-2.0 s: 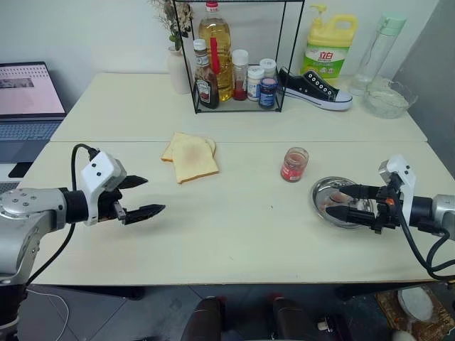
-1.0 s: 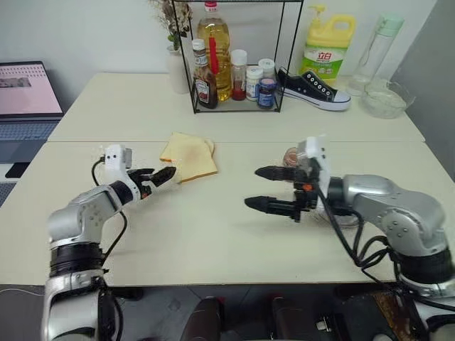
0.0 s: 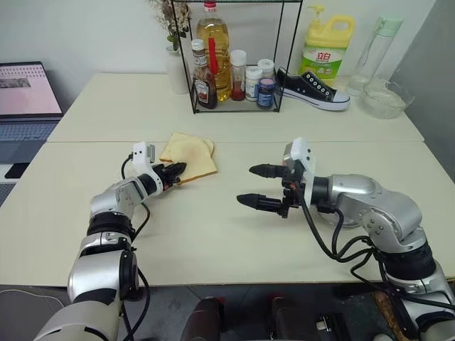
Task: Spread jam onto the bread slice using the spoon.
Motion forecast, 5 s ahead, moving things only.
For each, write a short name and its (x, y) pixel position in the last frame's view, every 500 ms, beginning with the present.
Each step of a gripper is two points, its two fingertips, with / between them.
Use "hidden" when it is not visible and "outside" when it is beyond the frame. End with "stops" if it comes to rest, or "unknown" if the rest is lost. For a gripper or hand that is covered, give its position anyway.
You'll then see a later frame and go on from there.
white bread slice: (193, 159) (199, 156) (232, 201) (229, 205) stops
metal spoon: hidden hidden hidden hidden (352, 195) (352, 195) (351, 195) (347, 193) (346, 193) (344, 193) (333, 129)
left gripper: (179, 169)/(187, 164) (190, 156)/(195, 153) (218, 204)/(226, 203) (210, 206)/(223, 209) (180, 200)/(199, 212) (256, 188)/(261, 226) (271, 179)/(275, 217) (264, 177)/(269, 214) (263, 175)/(269, 213) (259, 170)/(267, 207) (229, 145)/(242, 176)
right gripper: (249, 170)/(237, 198) (274, 170)/(263, 198) (275, 190)/(267, 220) (272, 193)/(264, 223) (305, 200)/(294, 222) (360, 227)/(357, 224) (378, 200)/(373, 190) (375, 197)/(369, 177) (365, 190)/(363, 176) (363, 184)/(359, 174) (341, 100)/(338, 94)

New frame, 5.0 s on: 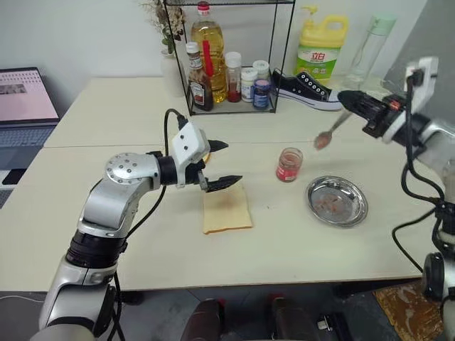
metal spoon: (333, 129) (304, 138) (298, 148) (294, 157) (290, 158) (298, 147) (271, 160) (236, 176) (224, 184) (229, 185) (232, 185)
left gripper: (229, 145)/(242, 176) (233, 144)/(247, 174) (232, 143)/(247, 173) (232, 143)/(247, 174) (232, 143)/(247, 175) (232, 142)/(247, 173) (209, 172)/(226, 201) (180, 209)/(201, 235) (169, 218)/(192, 243) (173, 208)/(196, 233) (174, 201)/(197, 226)
right gripper: (341, 100)/(338, 94) (303, 113)/(302, 108) (290, 127)/(289, 124) (286, 138)/(286, 134) (288, 139)/(287, 135) (311, 124)/(309, 119) (277, 135)/(275, 131) (231, 149)/(230, 145) (213, 159)/(211, 156) (217, 164)/(216, 160) (220, 166)/(219, 162)

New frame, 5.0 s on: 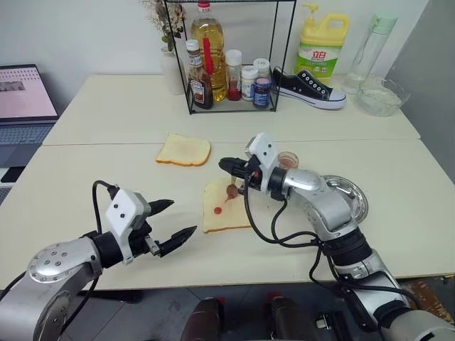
metal spoon: (232, 185) (229, 175) (218, 198) (225, 198) (236, 187) (241, 177) (229, 183) (230, 194) (241, 196) (273, 182) (315, 168)
left gripper: (174, 201)/(197, 226) (172, 202)/(194, 226) (170, 204)/(191, 229) (171, 201)/(193, 227) (176, 197)/(196, 223) (177, 195)/(197, 221) (179, 194)/(199, 221) (179, 197)/(199, 223) (180, 195)/(200, 222) (203, 187)/(219, 217) (233, 178)/(244, 212)
right gripper: (220, 166)/(219, 162) (224, 147)/(223, 144) (216, 169)/(215, 165) (221, 171)/(220, 168) (235, 161)/(234, 158) (241, 151)/(240, 148) (231, 157)/(230, 154) (232, 169)/(230, 166) (240, 171)/(239, 168) (279, 156)/(277, 152) (327, 142)/(325, 137)

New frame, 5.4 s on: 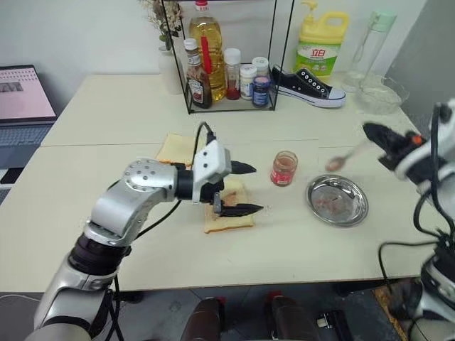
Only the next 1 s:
metal spoon: (348, 157) (357, 190) (349, 197)
left gripper: (257, 170)/(264, 207) (271, 178)/(276, 216) (272, 183)/(277, 220)
right gripper: (365, 131)/(363, 125) (377, 172)/(375, 164) (372, 192)/(369, 179)

